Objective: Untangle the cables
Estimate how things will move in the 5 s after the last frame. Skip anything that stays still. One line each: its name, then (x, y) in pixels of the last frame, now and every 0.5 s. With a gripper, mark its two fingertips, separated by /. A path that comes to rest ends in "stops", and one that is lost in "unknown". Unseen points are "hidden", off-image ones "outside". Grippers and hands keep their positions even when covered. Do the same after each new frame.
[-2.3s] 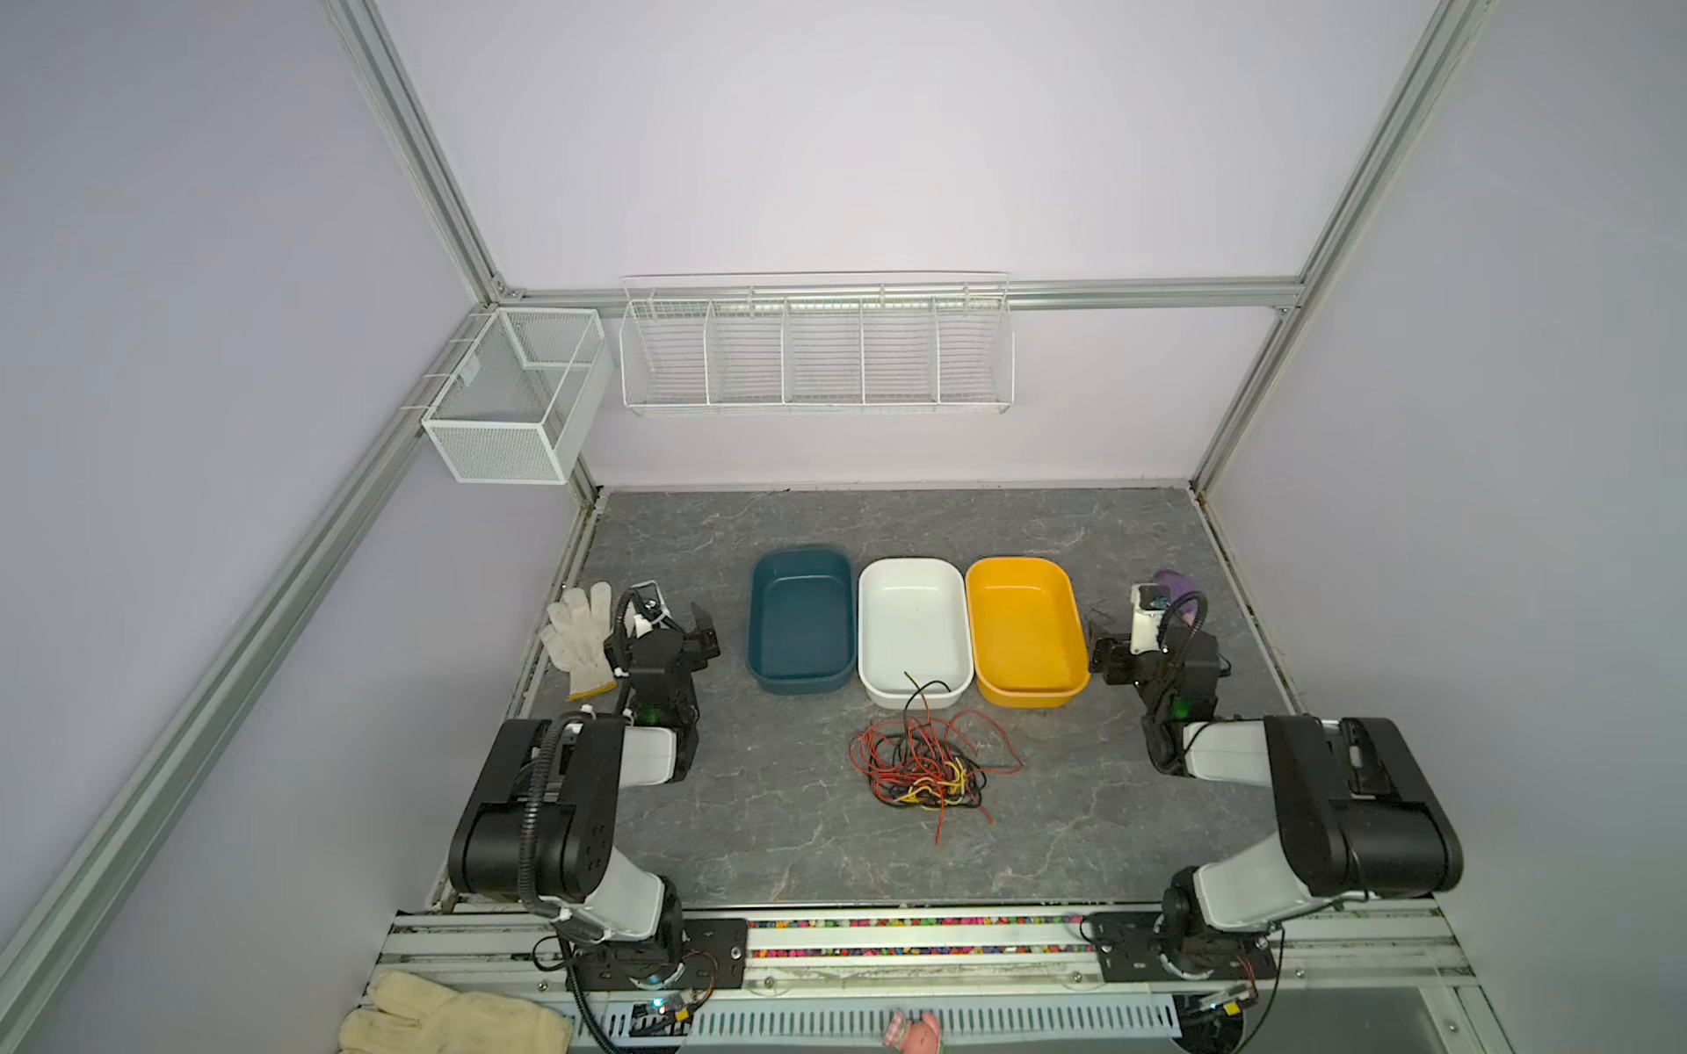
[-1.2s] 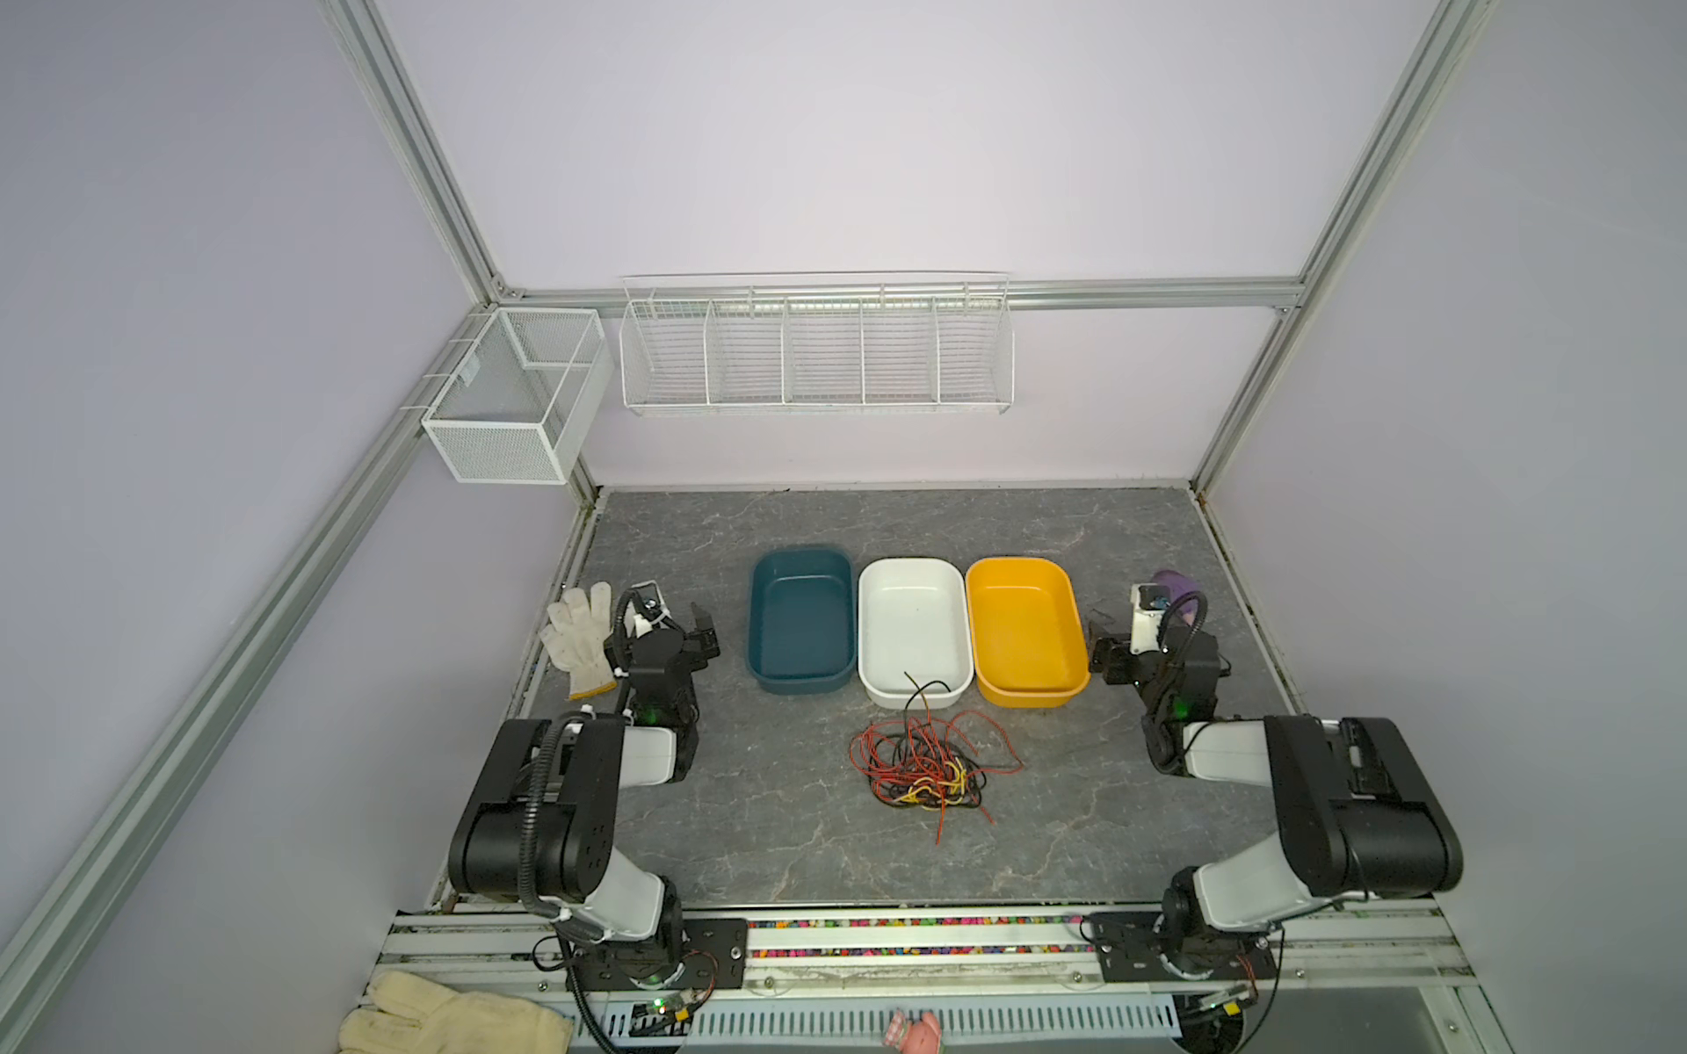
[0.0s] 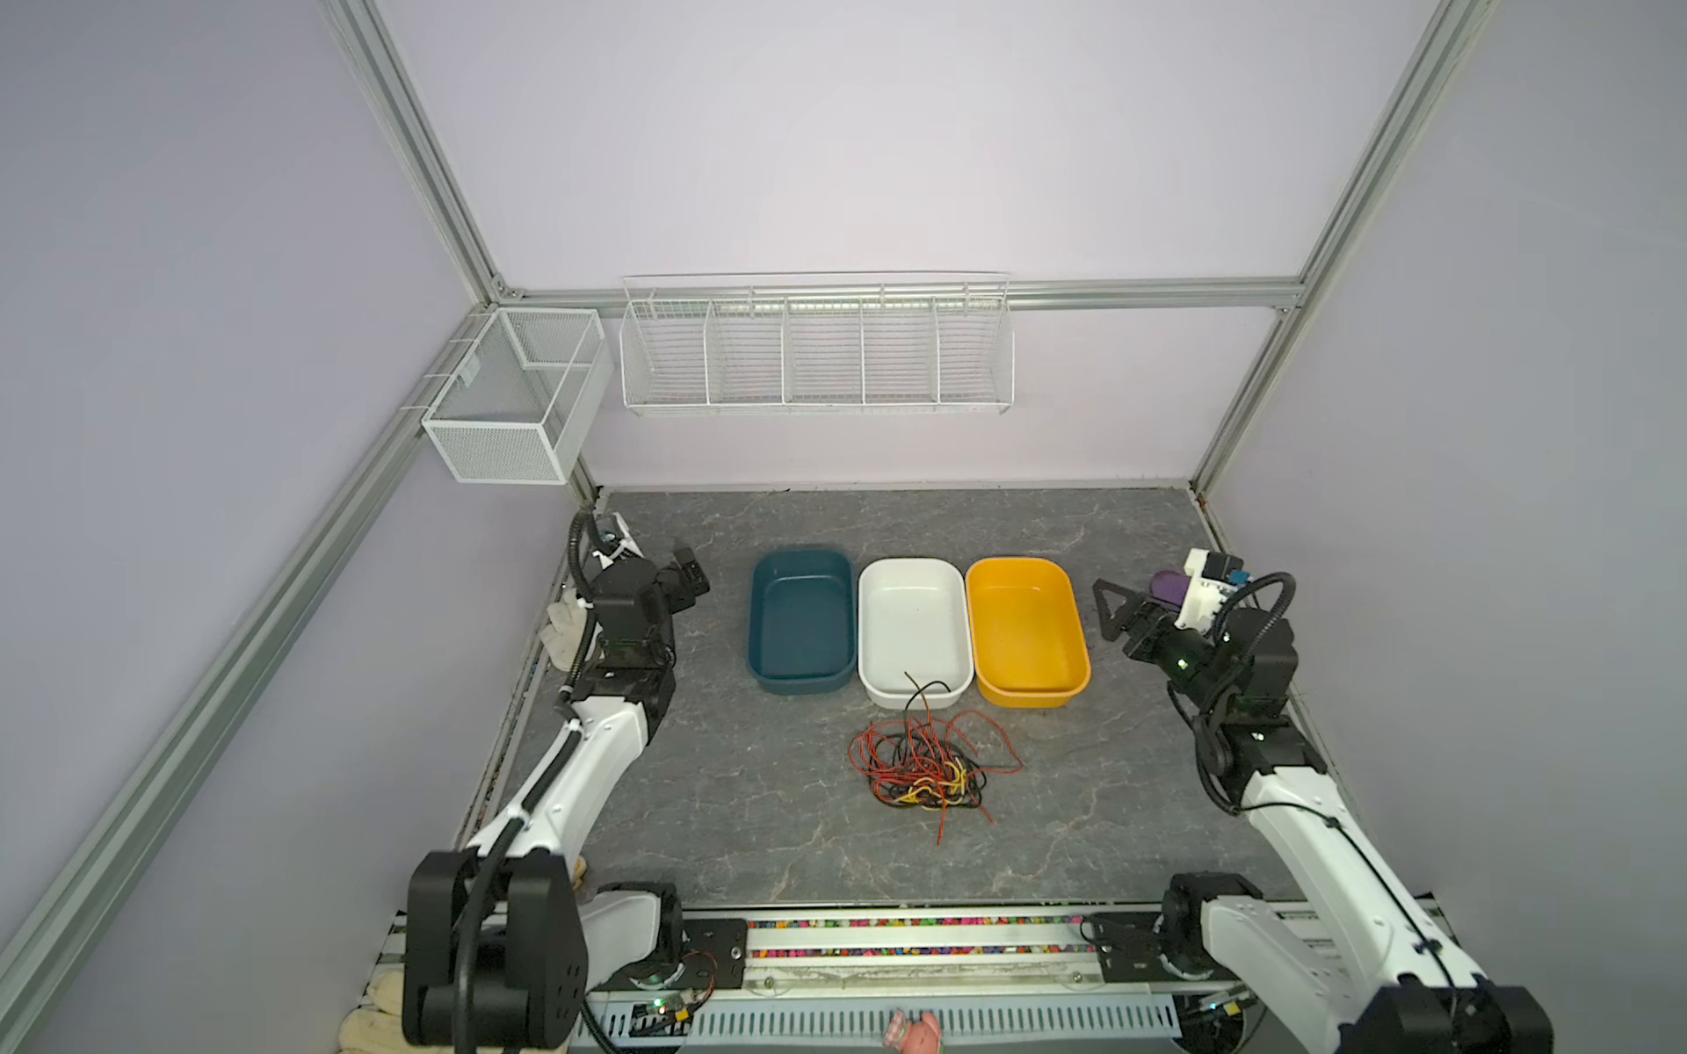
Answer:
left gripper: (677, 545)/(699, 561) (714, 583)/(733, 601) (773, 663)/(787, 687) (809, 714)/(819, 739) (836, 744)/(843, 769) (862, 774)/(868, 798) (876, 782)/(881, 806) (886, 785)/(891, 808) (886, 788)/(891, 812) (872, 792)/(878, 814) (853, 791)/(856, 806)
right gripper: (1097, 582)/(1104, 635) (1019, 631)/(1041, 672) (959, 716)/(984, 754) (944, 749)/(965, 785) (937, 755)/(956, 784) (929, 760)/(948, 783) (926, 763)/(943, 782) (923, 764)/(939, 780) (925, 754)/(936, 767) (919, 736)/(925, 745) (924, 720)/(927, 726)

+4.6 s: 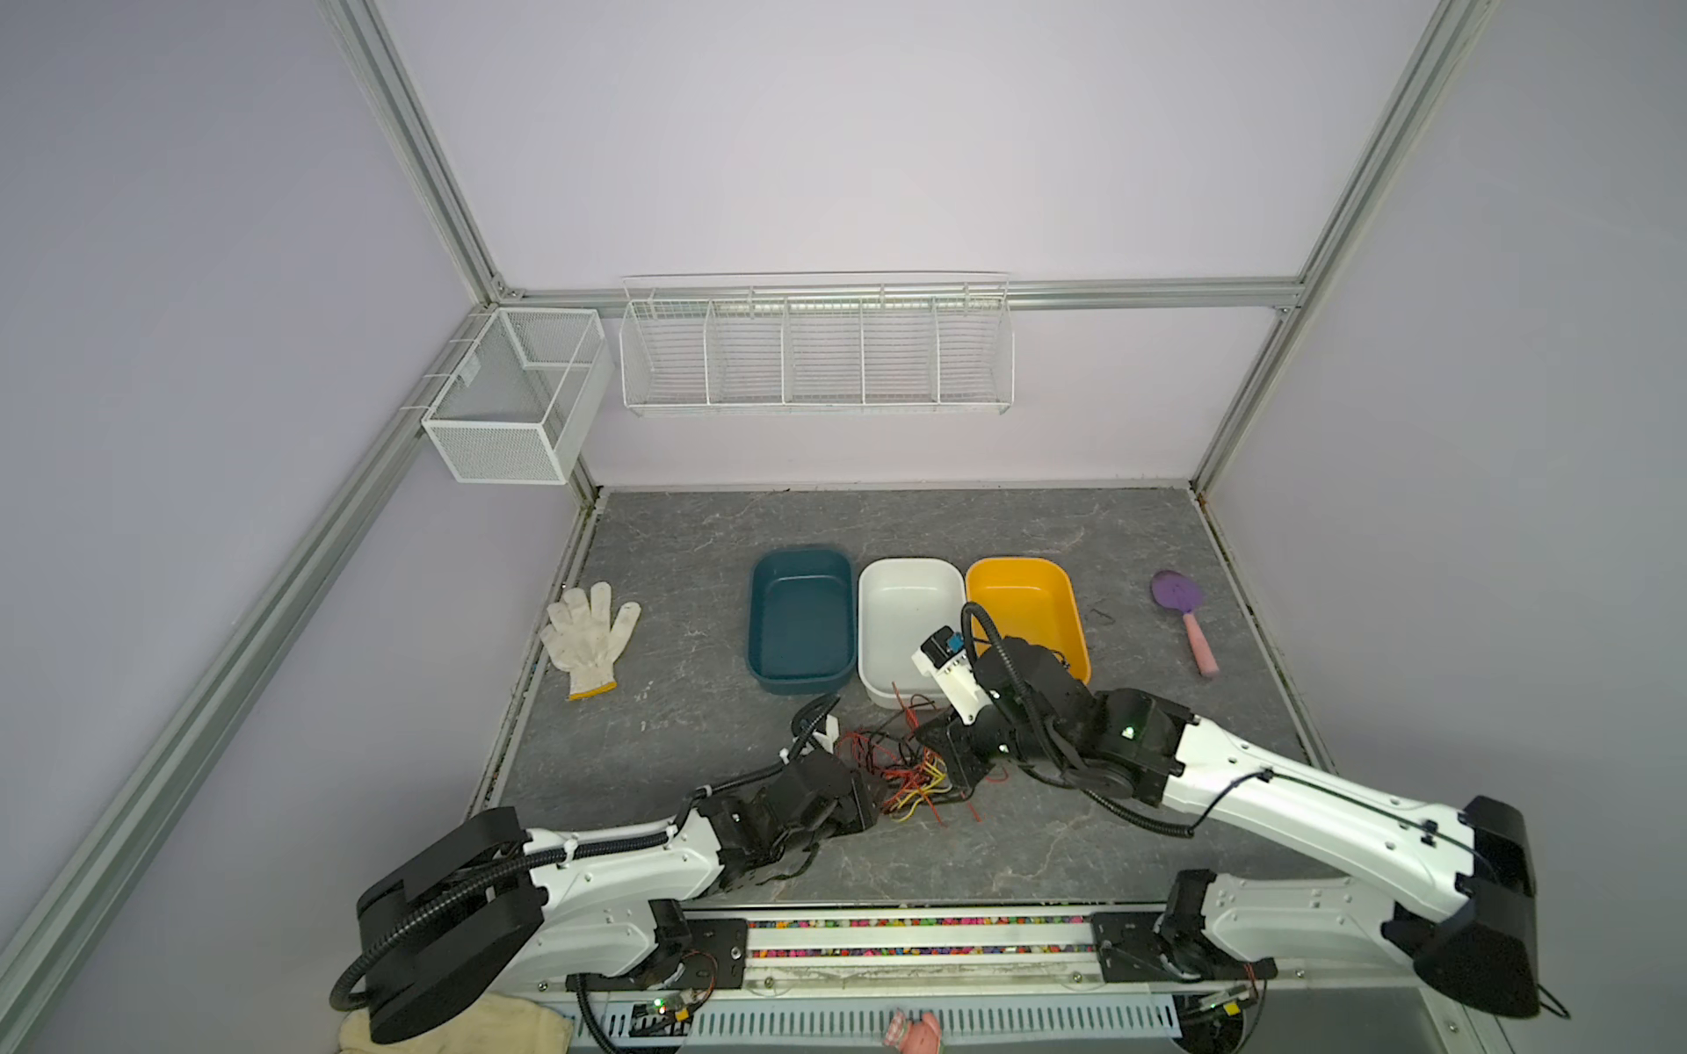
red cable: (912, 754) (912, 748) (912, 743) (918, 730) (922, 717) (925, 721) (927, 728) (928, 736) (920, 746) (902, 762) (897, 773)
left gripper: (870, 793)/(875, 814) (849, 790)/(851, 804) (838, 793)/(841, 804) (840, 795)/(843, 806) (843, 793)/(846, 804) (848, 780)/(853, 795) (851, 767)/(856, 780) (856, 756)/(859, 767) (851, 746)/(854, 754) (851, 711)/(854, 717) (840, 684)/(842, 689)
right gripper: (917, 733)/(923, 740) (925, 717)/(928, 722) (938, 698)/(941, 704) (946, 674)/(949, 679) (954, 650)/(956, 655) (958, 668)/(961, 673) (957, 685)/(960, 690) (955, 700)/(957, 706) (954, 717)/(957, 722) (933, 738)/(936, 746) (914, 747)/(919, 755)

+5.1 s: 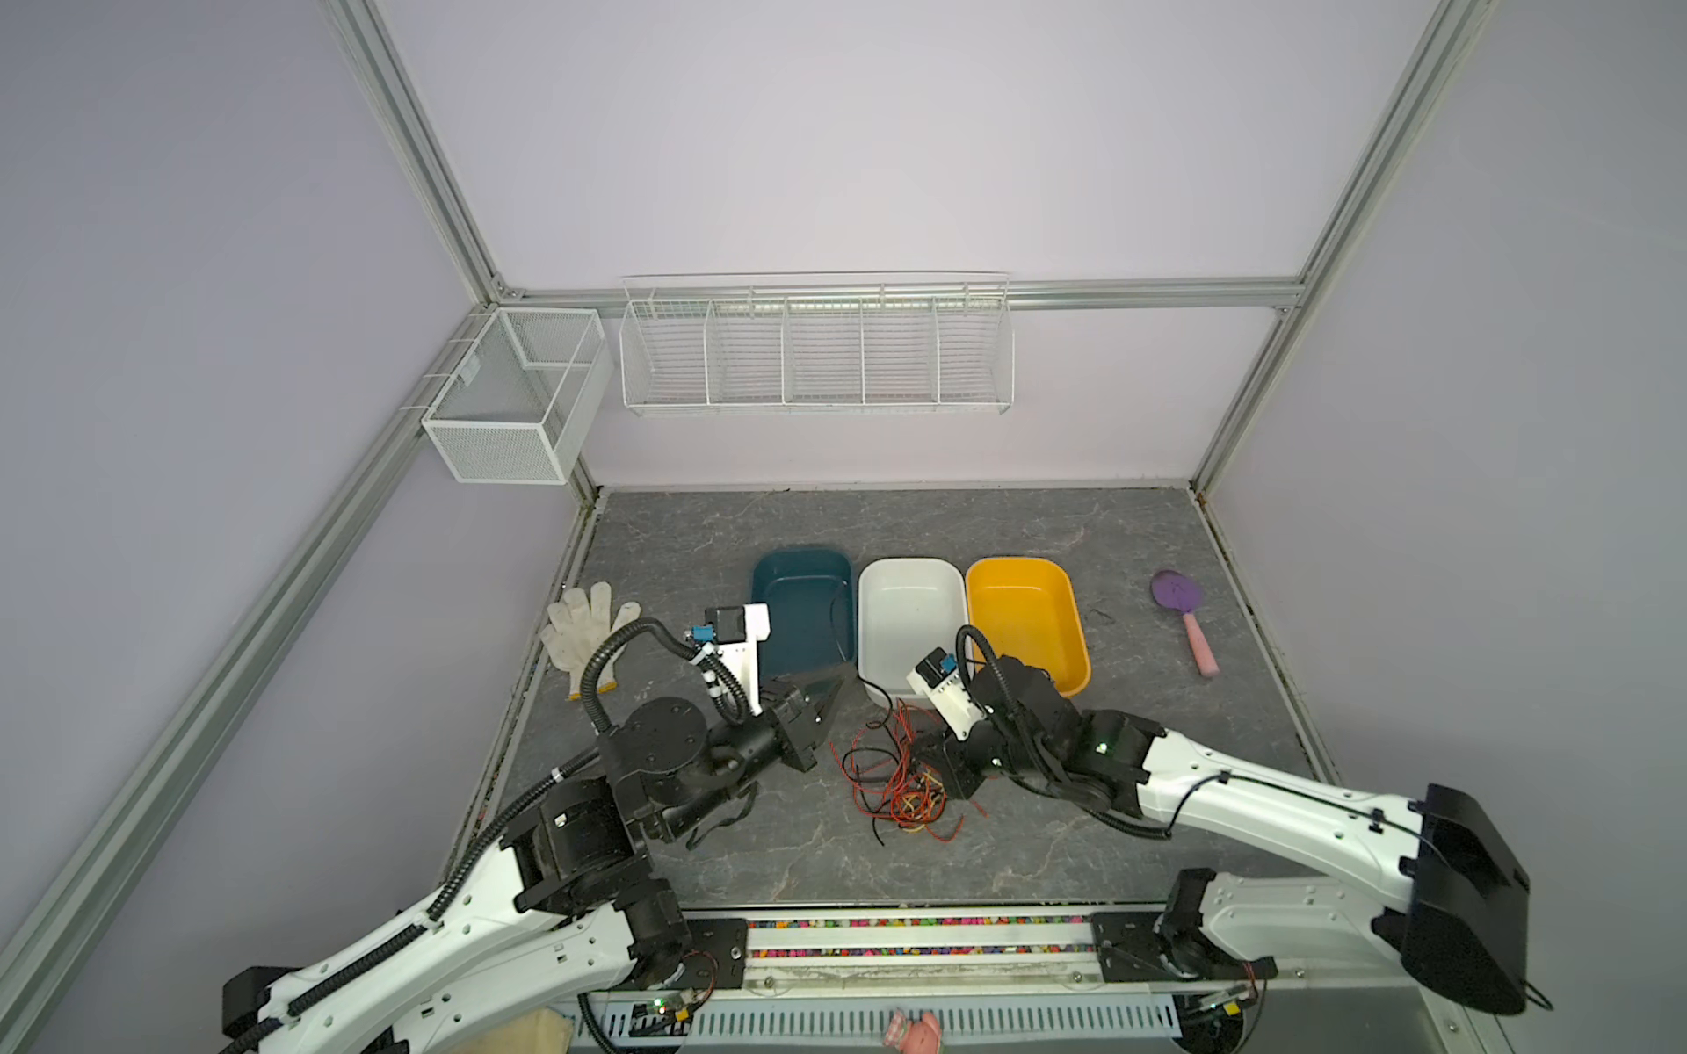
black cable: (873, 756) (788, 660) (842, 634) (863, 627) (894, 573) (909, 573) (920, 581) (919, 595) (913, 617) (922, 636) (920, 644)
left gripper: (838, 680)/(841, 685) (786, 616)/(791, 621) (805, 592)/(810, 597) (848, 580)/(854, 586) (903, 540)/(908, 548) (926, 541)/(931, 549) (932, 545)/(938, 552) (934, 559)/(940, 567) (930, 586)/(935, 593) (928, 611)/(933, 616) (930, 626)/(935, 632)
right gripper: (912, 748)/(917, 756) (902, 743)/(907, 751) (914, 748)/(922, 761) (937, 729)/(964, 774) (993, 705)/(1017, 765) (1012, 702)/(1032, 766) stops

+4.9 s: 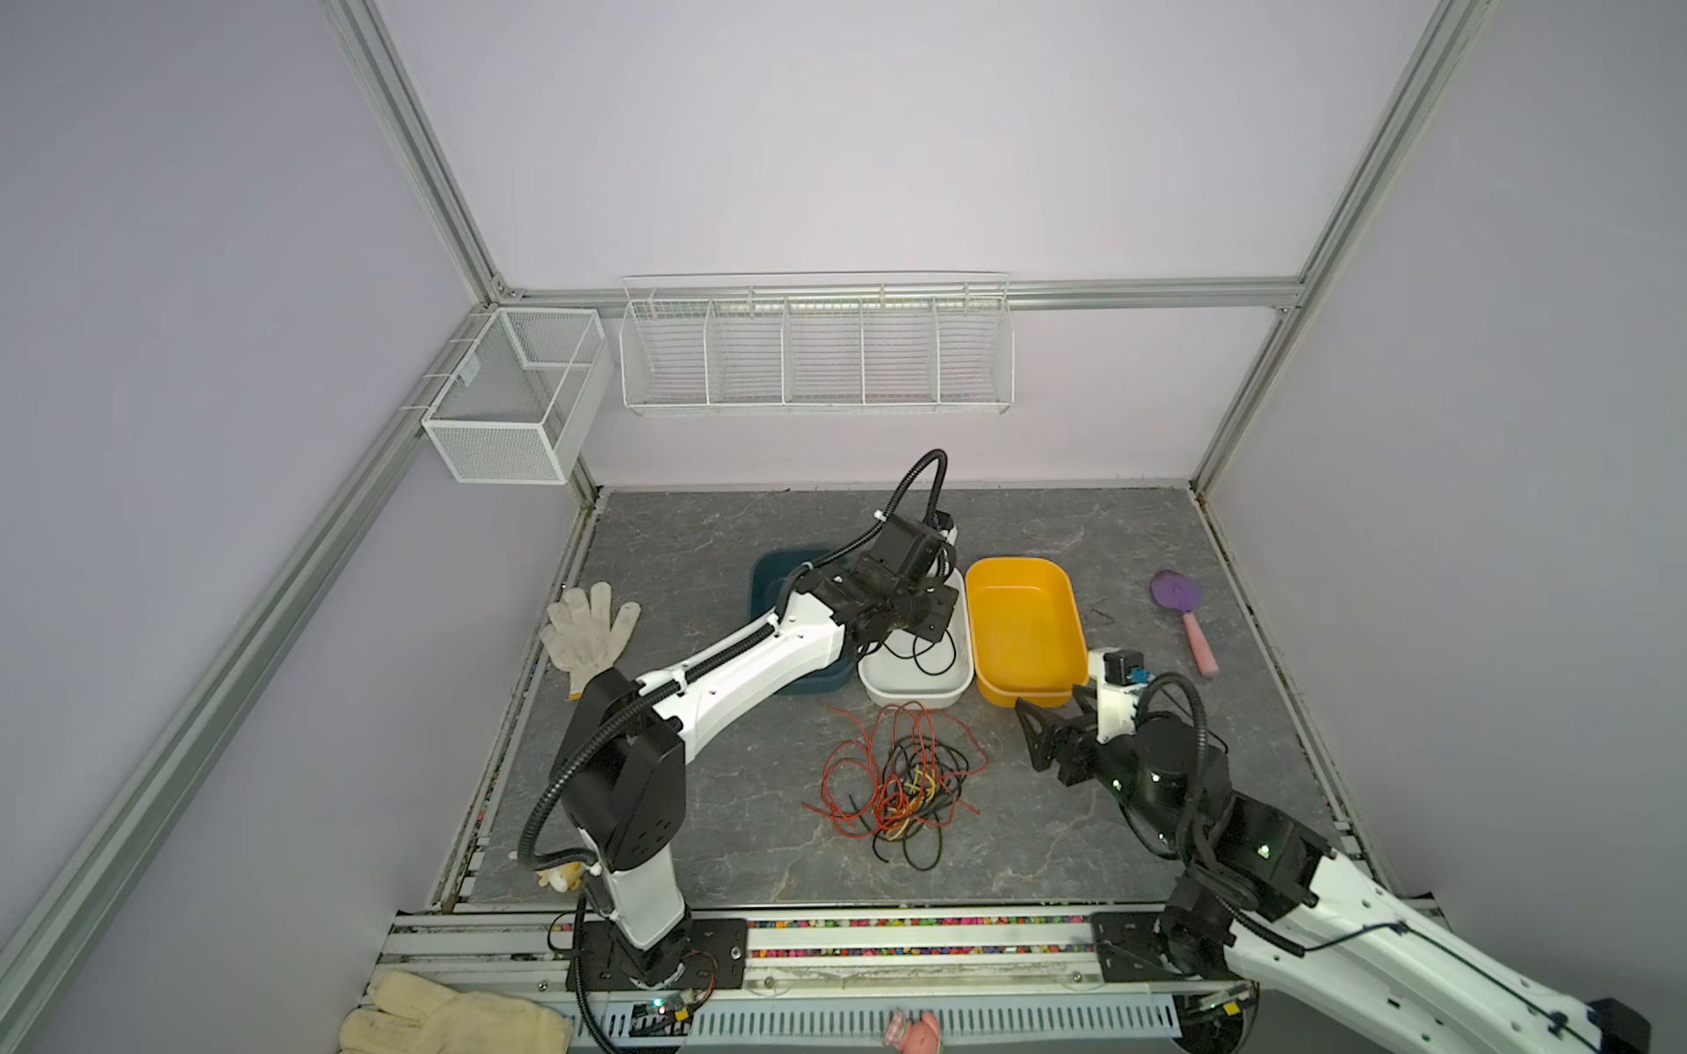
left gripper: (931, 624)/(936, 630) (928, 638)/(933, 643) (928, 646)/(933, 651) (928, 652)/(934, 656) (928, 659)/(936, 661) (925, 661)/(941, 658) (922, 660)/(943, 653) (906, 658)/(930, 649) (841, 711)/(865, 698) (821, 793)/(843, 771) (819, 824)/(841, 801)
right gripper: (1015, 698)/(1036, 767) (1015, 698)/(1036, 767) (1015, 698)/(1036, 767) (1015, 700)/(1036, 768) (1015, 701)/(1036, 769) (1011, 702)/(1033, 770) (1007, 705)/(1030, 771) (988, 716)/(1014, 779) (941, 748)/(967, 793) (929, 744)/(952, 781) (932, 740)/(945, 759)

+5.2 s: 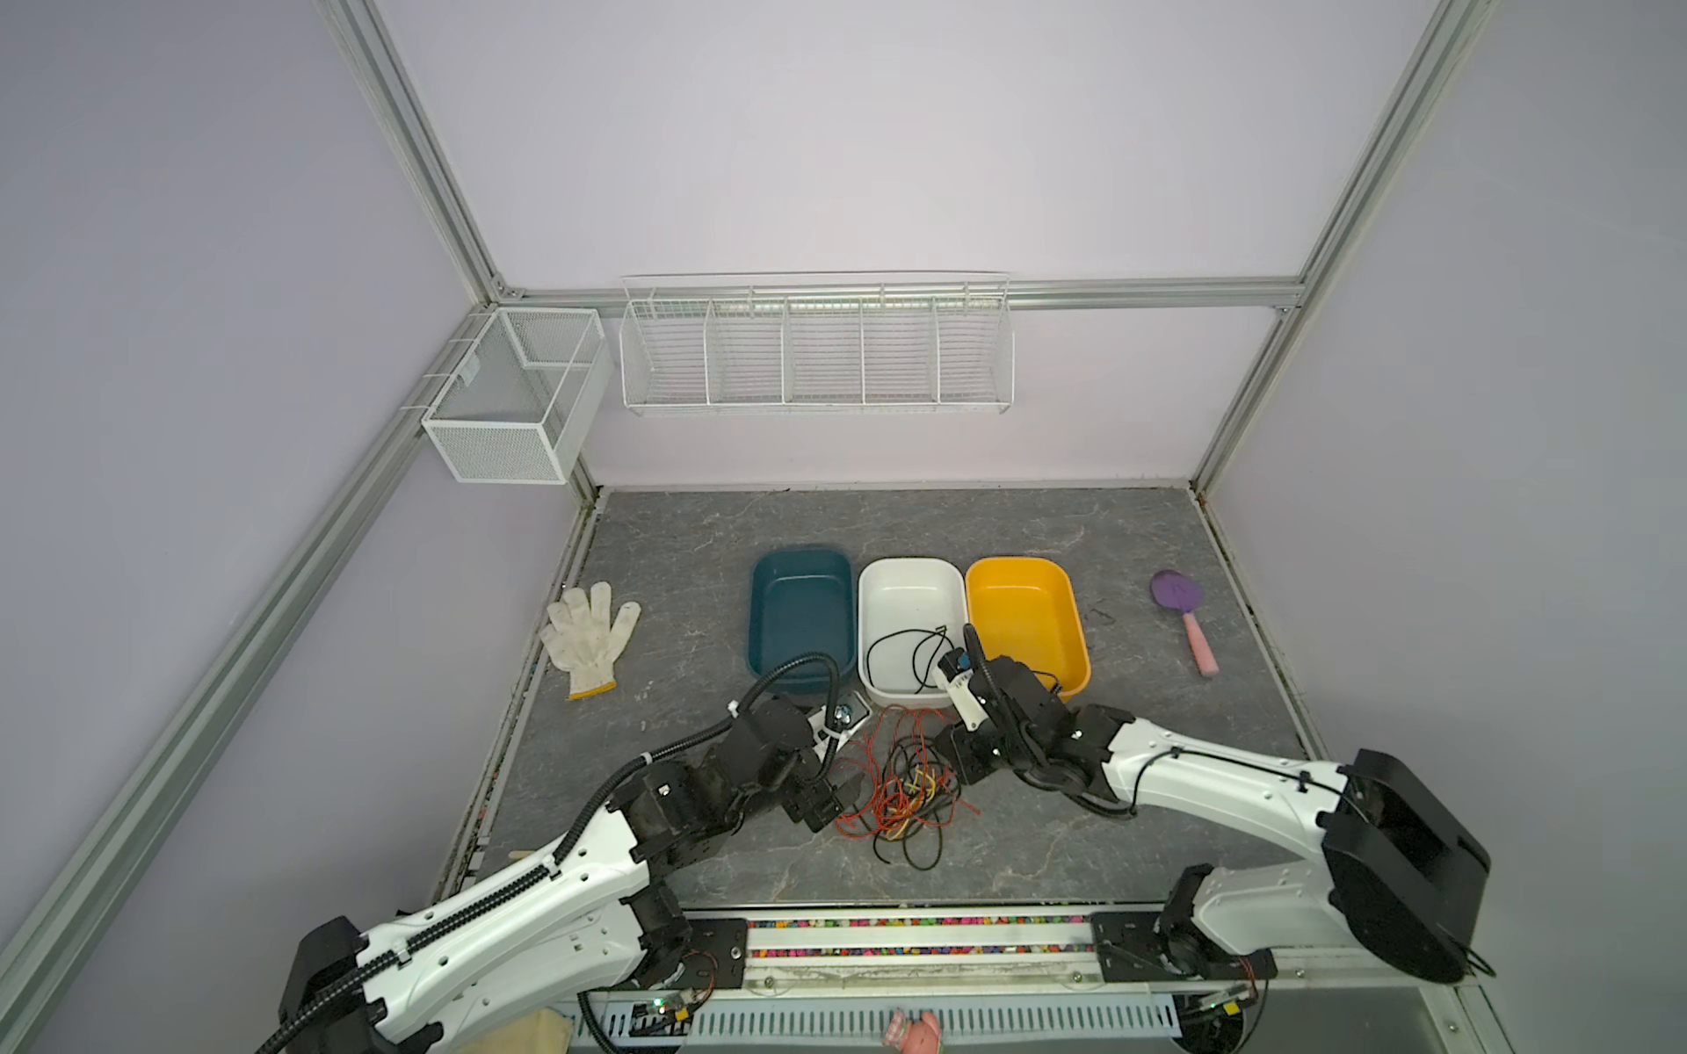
red cable: (886, 769) (894, 744) (902, 719) (912, 686) (927, 643) (957, 603) (996, 569) (1041, 528) (1017, 536) (1015, 539) (1049, 535)
right gripper: (936, 738)/(944, 748) (944, 694)/(950, 703) (952, 650)/(956, 657) (966, 605)/(969, 611) (991, 563)/(994, 569) (1030, 518)/(1033, 526) (1075, 477)/(1078, 485) (1128, 453)/(1131, 461) (1102, 463)/(1104, 471) (1088, 465)/(1090, 472) (1091, 453)/(1094, 461)

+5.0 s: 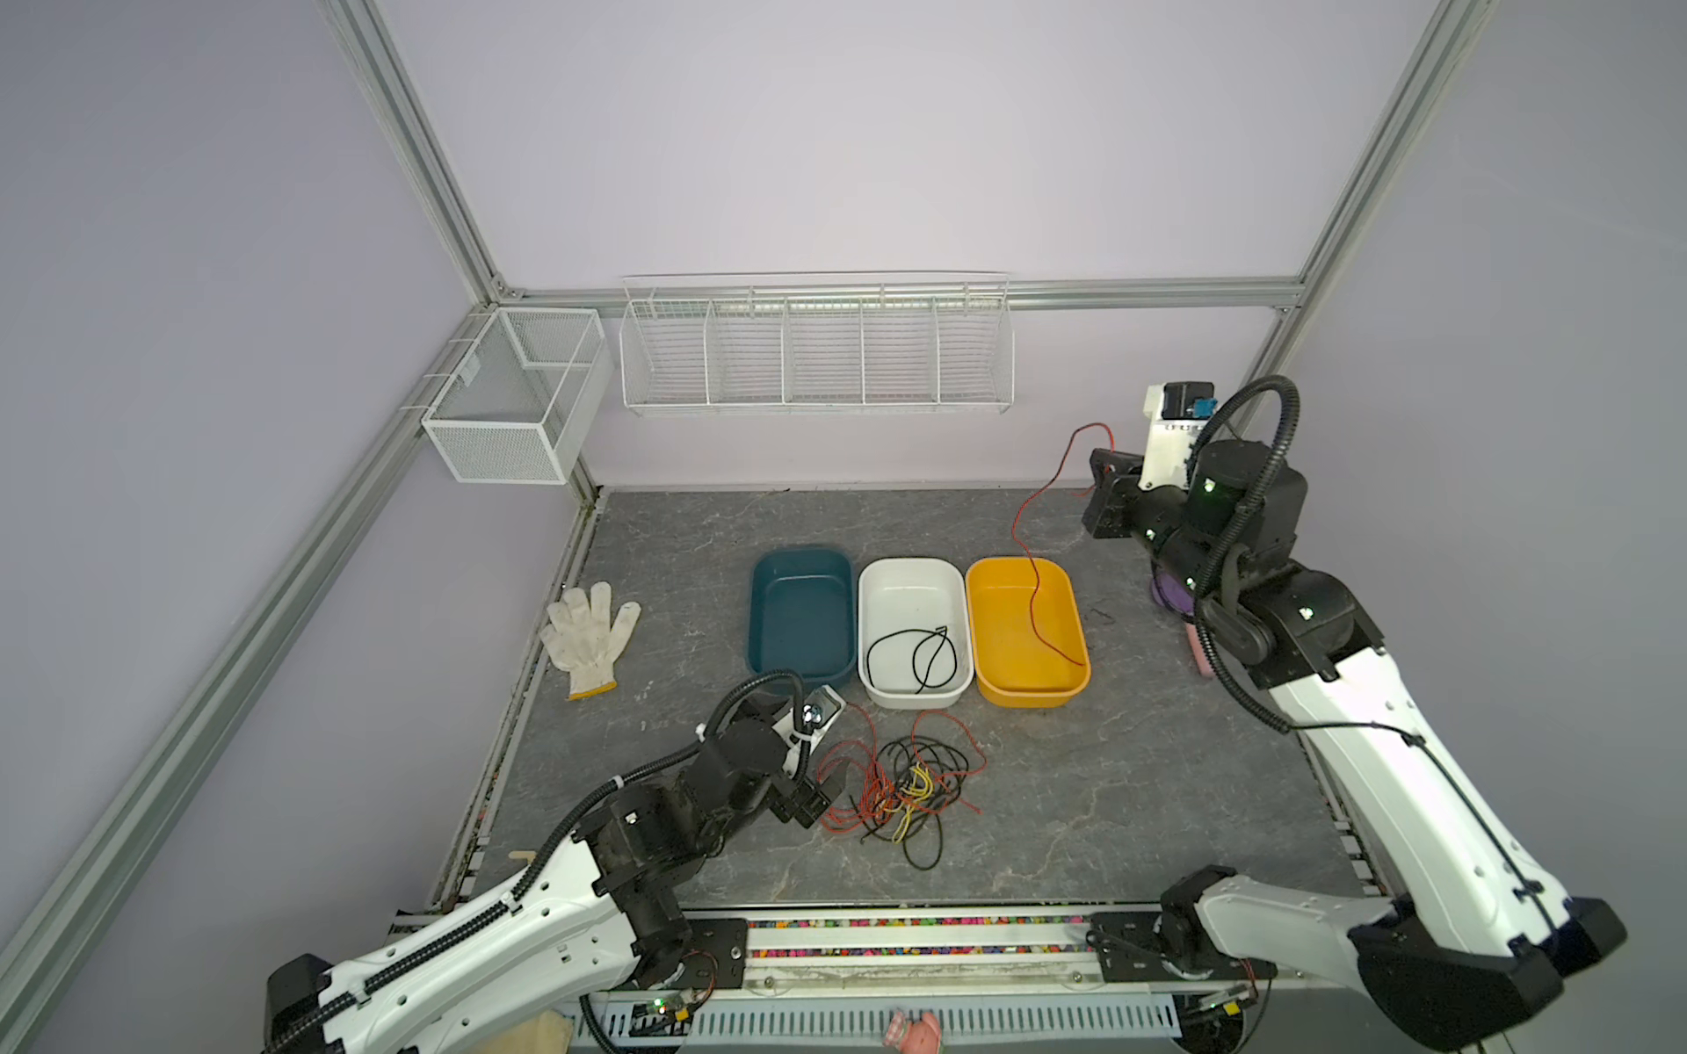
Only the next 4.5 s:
red cable: (1049, 535) (1020, 561) (1009, 601) (1007, 619) (1007, 632) stops
left gripper: (809, 825)/(830, 801) (817, 827)/(838, 804) (817, 827)/(838, 804) (817, 827)/(838, 804) (817, 827)/(838, 804) (817, 827)/(838, 804) (818, 827)/(839, 804) (824, 826)/(845, 802) (838, 824)/(857, 796) (845, 831)/(859, 798)
right gripper: (1091, 453)/(1094, 461) (1068, 474)/(1070, 482) (1050, 553)/(1052, 561) (1035, 605)/(1038, 613) (1020, 640)/(1023, 648) (1012, 648)/(1015, 659) (1015, 640)/(1011, 667) (1003, 644)/(1005, 678) (961, 699)/(988, 734) (929, 788)/(975, 827)

